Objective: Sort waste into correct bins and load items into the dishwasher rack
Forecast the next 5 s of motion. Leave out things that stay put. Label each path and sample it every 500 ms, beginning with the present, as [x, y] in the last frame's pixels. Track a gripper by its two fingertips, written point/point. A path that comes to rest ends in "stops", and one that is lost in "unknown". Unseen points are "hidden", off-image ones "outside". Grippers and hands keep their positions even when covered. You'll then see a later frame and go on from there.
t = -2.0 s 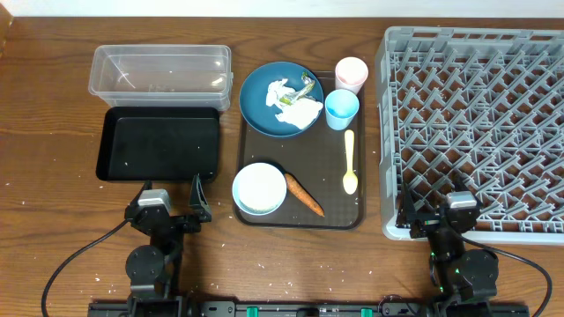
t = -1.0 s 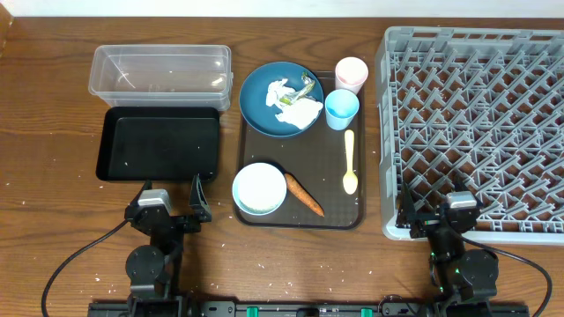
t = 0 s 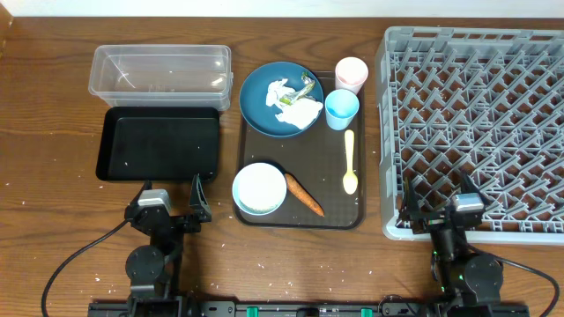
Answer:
large crumpled white napkin: [300, 113] [300, 113] [300, 113] [300, 113] [300, 113] [299, 113] [298, 113] [297, 113] [290, 108] [272, 68] [212, 53]
robot's left gripper: [151, 183]/[196, 178] [150, 169]/[199, 169] [158, 118]/[207, 121] [219, 65]/[263, 76] [262, 74]/[300, 88] [259, 59]/[296, 78] [274, 79]/[305, 100] [276, 92]/[302, 110] [289, 101]/[289, 101] [270, 48]/[271, 48] [189, 29]/[190, 29]
robot's right gripper: [408, 178]/[458, 172] [410, 173]/[463, 165] [407, 141]/[461, 129] [387, 128]/[433, 114] [385, 131]/[431, 117] [385, 132]/[431, 119] [385, 137]/[430, 124] stops

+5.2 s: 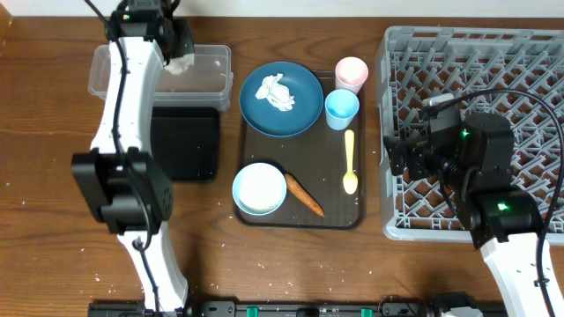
large crumpled white napkin: [179, 60] [190, 76] [200, 85] [200, 85] [200, 85] hidden hidden [200, 85] stops
small crumpled white napkin: [275, 92] [275, 92] [275, 92] [275, 92] [278, 96] [273, 73] [265, 42] hidden hidden hidden [167, 80]
robot's left gripper: [172, 47]/[173, 47] [169, 64]/[190, 60] [178, 59]/[201, 57] [245, 58]/[268, 67] [262, 94]/[286, 106] [273, 101]/[274, 101] [244, 41]/[245, 41] [177, 66]/[188, 65] [173, 81]/[194, 80] [179, 115]/[208, 114] [244, 162]/[270, 167]

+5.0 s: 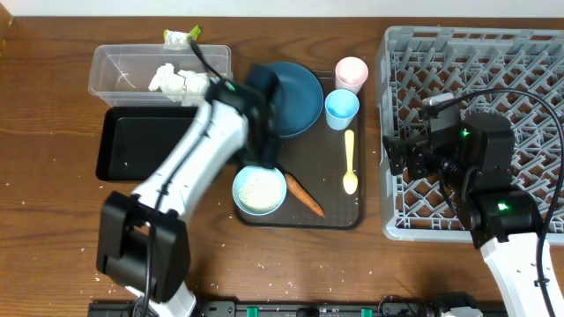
light blue bowl: [259, 188] [259, 188] hidden hidden hidden [233, 160] [208, 149] [178, 134] [159, 124] stops
white rice: [259, 188] hidden hidden hidden hidden [233, 161] [207, 154] [174, 145] [155, 147] [155, 157] [155, 157]
robot's left gripper: [244, 162]/[270, 167] [262, 196]/[290, 209] [262, 206]/[284, 217] [267, 212]/[277, 218] [275, 209]/[276, 209] [265, 175]/[266, 175] [210, 130]/[211, 130] [167, 116]/[167, 116] [161, 115]/[161, 115] [149, 109]/[149, 109] [149, 109]/[149, 108]

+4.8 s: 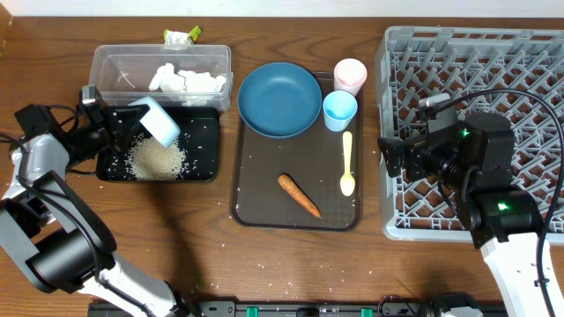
light blue bowl: [157, 122] [158, 121] [163, 118] [184, 109] [242, 154] [256, 191] [258, 190] [261, 193] [259, 191] [257, 189] [256, 187]
robot's left gripper: [149, 109]/[149, 108] [149, 108]/[148, 107] [151, 104]/[150, 103] [168, 92]/[168, 91] [264, 157]/[264, 156] [277, 201]/[278, 201] [283, 202]/[284, 202] [273, 199]/[291, 207] [203, 149]/[230, 145] [157, 149]/[189, 137] [152, 152]/[183, 140]
robot's right gripper: [379, 139]/[423, 125] [379, 139]/[423, 125] [379, 140]/[423, 125] [379, 140]/[423, 125] [379, 140]/[423, 126] [379, 141]/[422, 127] [378, 141]/[422, 127] [374, 133]/[415, 122] [322, 117]/[354, 111] [257, 145]/[282, 137] [266, 168]/[280, 164]

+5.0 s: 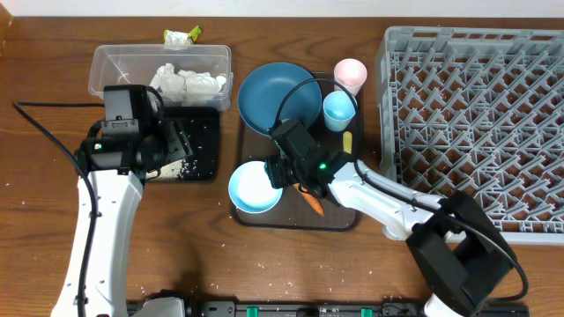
light blue bowl: [256, 187] [255, 188] [254, 178] [359, 56] [440, 15] [465, 21] [468, 29] [456, 33] [444, 37] [436, 45] [429, 55]
robot's left gripper: [152, 152]/[183, 140] [144, 155]/[176, 142] [143, 155]/[177, 142] [140, 156]/[179, 140] stops
robot's right gripper: [266, 168]/[280, 164] [273, 179]/[273, 179] [276, 166]/[276, 166] [422, 37]/[422, 37] outside [492, 29]/[492, 29] [481, 20]/[481, 20] [470, 18]/[470, 18] [454, 21]/[454, 21] [410, 34]/[429, 21] [401, 25]/[434, 8]

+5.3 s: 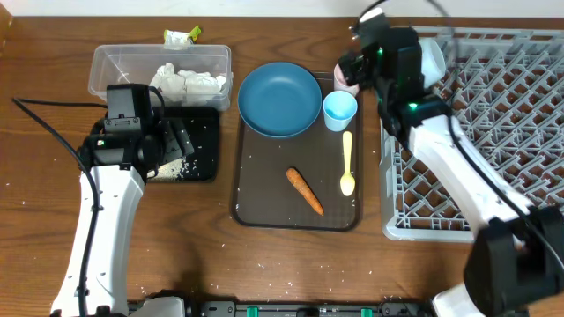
orange carrot: [304, 191] [304, 191] [304, 191] [304, 191] [304, 191] [304, 191] [304, 191] [300, 192] [293, 189] [294, 176] [295, 168]
robot's left gripper: [138, 157]/[181, 140] [138, 157]/[181, 140] [142, 152]/[184, 135] [237, 160]/[276, 158] [265, 172]/[303, 179] [283, 175]/[315, 195] [285, 173]/[315, 194] [272, 186]/[305, 198] [254, 194]/[287, 199] [268, 165]/[299, 185] [285, 165]/[300, 195]
robot's right gripper: [344, 53]/[389, 36] [302, 92]/[337, 89] [290, 134]/[327, 127] [367, 95]/[409, 102] [385, 100]/[427, 110] [385, 102]/[427, 112] [385, 103]/[428, 113] [387, 105]/[429, 116] stops

